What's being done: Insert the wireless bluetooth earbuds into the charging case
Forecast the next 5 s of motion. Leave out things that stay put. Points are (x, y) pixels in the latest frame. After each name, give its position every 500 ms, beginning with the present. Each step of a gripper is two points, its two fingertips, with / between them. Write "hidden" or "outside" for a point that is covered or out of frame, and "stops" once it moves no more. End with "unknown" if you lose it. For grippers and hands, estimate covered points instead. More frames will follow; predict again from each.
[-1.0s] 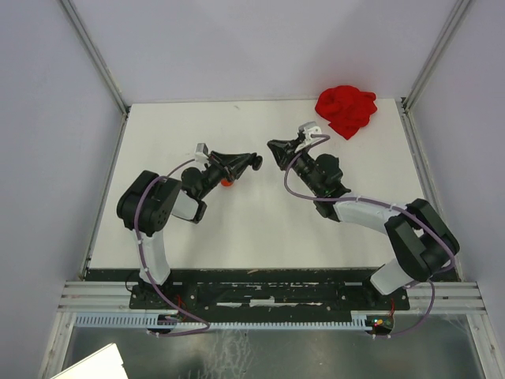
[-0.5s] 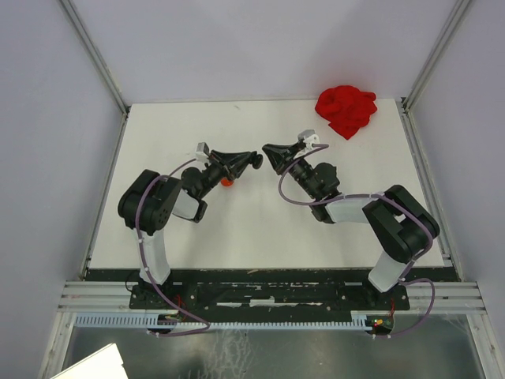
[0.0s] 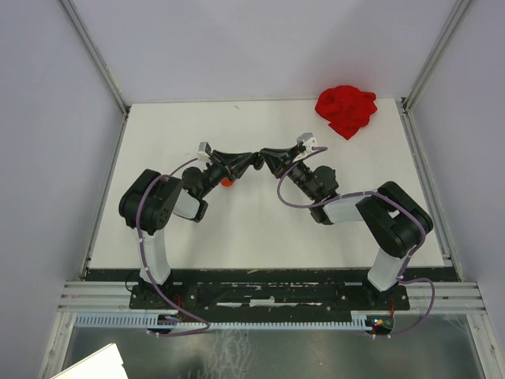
black round charging case: (258, 161) (257, 160) (257, 160) (257, 161) (257, 161) (258, 161) (259, 162) (258, 166) (254, 172) (250, 175) hidden
robot's left gripper: (254, 157)/(252, 154) (254, 157)/(253, 154) (254, 156)/(253, 153) (254, 157)/(253, 154) (254, 157)/(253, 154) (254, 156)/(253, 153) (255, 159)/(253, 156) (252, 156)/(252, 152) (248, 167)/(248, 164) (244, 172)/(245, 168) (245, 172)/(245, 168)
robot's right gripper: (261, 151)/(262, 150) (260, 153)/(262, 152) (260, 155)/(261, 153) (260, 156)/(262, 155) (261, 156)/(262, 155) (259, 157)/(264, 154) (266, 145)/(274, 139) (278, 147)/(298, 142) (266, 191)/(288, 178) (246, 187)/(267, 173) (246, 178)/(268, 166)

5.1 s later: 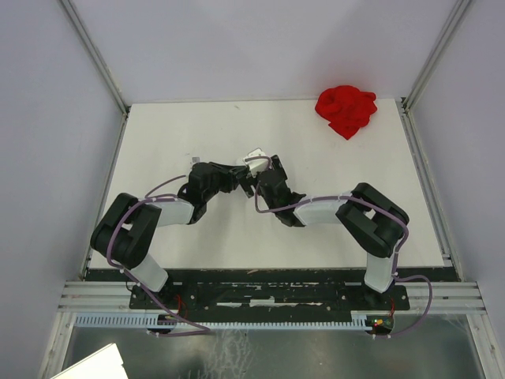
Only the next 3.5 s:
black round charging case: hidden hidden (256, 174) (261, 173) (263, 175) stops
robot's left gripper: (245, 172)/(245, 167) (246, 171)/(246, 167) (249, 172)/(251, 169) (255, 173)/(257, 170) (259, 174)/(261, 171) (257, 178)/(263, 171) (244, 166)/(253, 158) (208, 170)/(221, 159)
robot's right gripper: (248, 177)/(270, 165) (263, 179)/(285, 166) (283, 173)/(309, 166) (287, 171)/(314, 165) (290, 171)/(316, 165) (290, 171)/(317, 166) (297, 178)/(324, 175) (315, 179)/(343, 184)

